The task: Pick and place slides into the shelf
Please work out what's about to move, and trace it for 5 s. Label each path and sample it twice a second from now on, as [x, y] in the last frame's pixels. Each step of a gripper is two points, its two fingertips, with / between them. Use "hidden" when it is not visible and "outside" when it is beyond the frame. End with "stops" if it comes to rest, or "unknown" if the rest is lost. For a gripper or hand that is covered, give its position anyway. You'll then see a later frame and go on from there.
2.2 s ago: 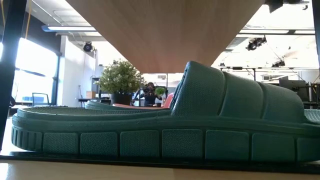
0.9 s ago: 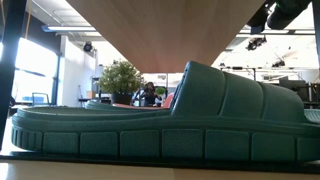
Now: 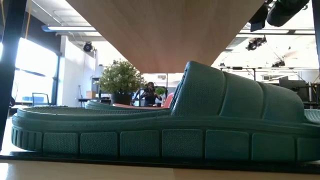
dark green slide sandal: hidden hidden hidden hidden hidden [167, 19] [179, 20] [184, 22] [187, 23] stops
robot's right gripper: outside outside outside outside [237, 8]/[238, 9] [233, 14]/[235, 17] [236, 14]/[241, 26] [241, 20]/[252, 40] [251, 23]/[261, 43] [251, 16]/[260, 37] [248, 10]/[256, 30]

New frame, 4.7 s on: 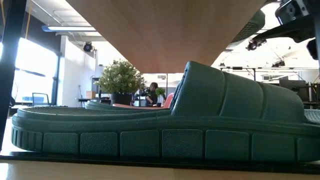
dark green slide sandal: [189, 23] [189, 23] [189, 23] [187, 23] [185, 23] [182, 23] stops
robot's right gripper: [245, 17]/[254, 37] [257, 4]/[265, 24] [277, 20]/[280, 32] [266, 25]/[266, 26] [256, 25]/[256, 25] [259, 25]/[259, 25] [256, 23]/[256, 23] [239, 38]/[239, 38] [232, 30]/[232, 30] [221, 52]/[225, 51] [224, 82]/[228, 79]

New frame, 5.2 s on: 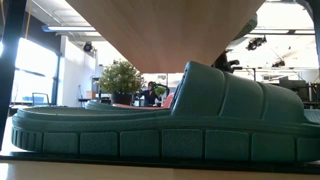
dark green slide sandal: hidden hidden hidden hidden hidden [229, 76] [214, 56] hidden hidden hidden hidden
robot's left gripper: outside outside outside outside outside outside outside outside outside outside/[160, 5] [173, 1]/[167, 11]
robot's right gripper: [223, 90]/[227, 88] [224, 97]/[228, 94] [223, 98]/[227, 96] [235, 104]/[238, 101] [236, 101]/[237, 100] [242, 83]/[242, 83] [230, 46]/[230, 46] [204, 35]/[204, 35] [189, 43]/[189, 43] [186, 40]/[186, 40] [185, 39]/[185, 39]

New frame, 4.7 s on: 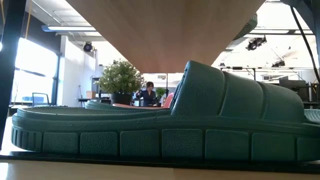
robot's left gripper: outside/[162, 6] [175, 5]/[169, 15] [170, 11]/[169, 13] [170, 8]/[168, 11] outside outside outside outside outside outside outside
robot's right gripper: [186, 40]/[186, 40] [185, 39]/[185, 39] [185, 39]/[185, 39] [186, 31]/[189, 32] [207, 2]/[211, 8] outside/[220, 10] [201, 6]/[201, 18] [198, 4]/[199, 16] [195, 2]/[195, 10] [193, 11]/[193, 12] [196, 14]/[196, 15]

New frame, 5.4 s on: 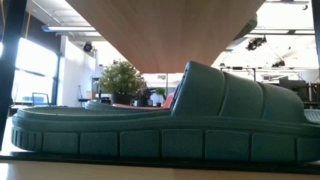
dark green slide sandal: [180, 22] [180, 22] [180, 22] [180, 22] [180, 22] [180, 21] [179, 20] [177, 19] [174, 17] stops
dark green slide sandal: hidden hidden hidden hidden hidden [174, 40] [177, 40] [181, 41] stops
robot's right gripper: [215, 6]/[215, 7] [217, 11]/[218, 12] [219, 20]/[219, 21] [221, 22]/[222, 23] [221, 29]/[221, 30] [219, 36]/[221, 41] [220, 34]/[223, 40] [220, 34]/[227, 46] [221, 38]/[230, 51] [237, 37]/[246, 51] [254, 32]/[261, 44]

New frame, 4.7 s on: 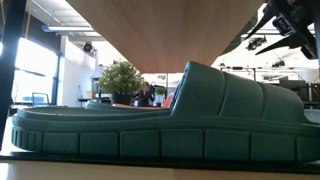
dark green slide sandal: [182, 41] [182, 41] [181, 41] [178, 40] [175, 39] stops
robot's right gripper: [245, 40]/[254, 52] [251, 33]/[252, 36] [239, 45]/[239, 45] [234, 45]/[234, 45] [241, 50]/[241, 50] [266, 22]/[266, 22] outside outside outside outside outside

